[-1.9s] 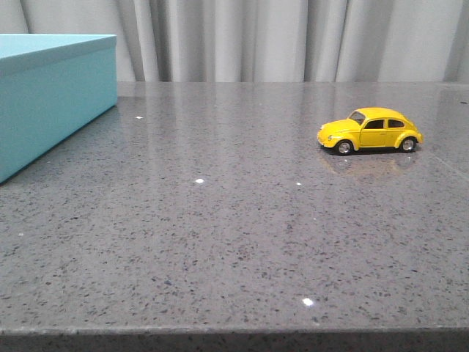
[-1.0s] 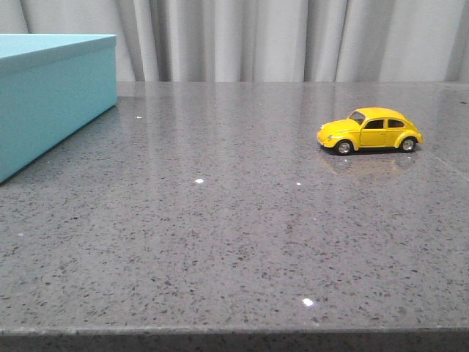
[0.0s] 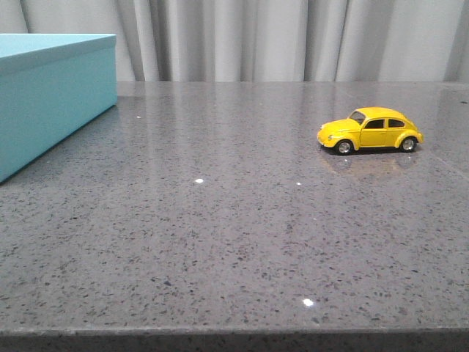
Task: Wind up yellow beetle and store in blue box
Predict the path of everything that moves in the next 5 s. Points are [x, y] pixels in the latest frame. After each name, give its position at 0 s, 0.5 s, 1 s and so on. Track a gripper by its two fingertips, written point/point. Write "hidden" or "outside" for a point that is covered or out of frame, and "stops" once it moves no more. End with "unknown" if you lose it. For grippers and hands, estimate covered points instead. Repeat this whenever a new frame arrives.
yellow toy beetle car: [370, 131] [370, 131] [370, 131] [370, 131] [370, 131] [370, 131] [366, 131] [416, 129] [426, 129] [324, 133] [168, 139]
robot's right gripper: outside outside outside outside [404, 32]/[452, 38] [341, 90]/[391, 95] [331, 111]/[379, 115] [374, 112]/[425, 111] [425, 99]/outside [419, 0]/outside outside

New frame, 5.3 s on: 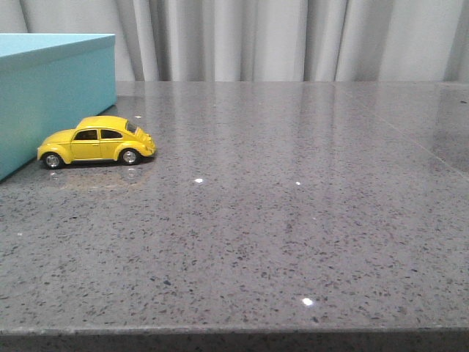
yellow toy beetle car: [97, 142] [97, 142] [97, 142] [97, 142] [97, 142] [97, 142] [136, 35] hidden hidden hidden hidden
robot's left gripper: outside outside [110, 10]/[125, 31] [129, 91]/[136, 116] [131, 118]/[137, 142] [132, 120]/[135, 134] outside outside outside outside/[16, 76] outside

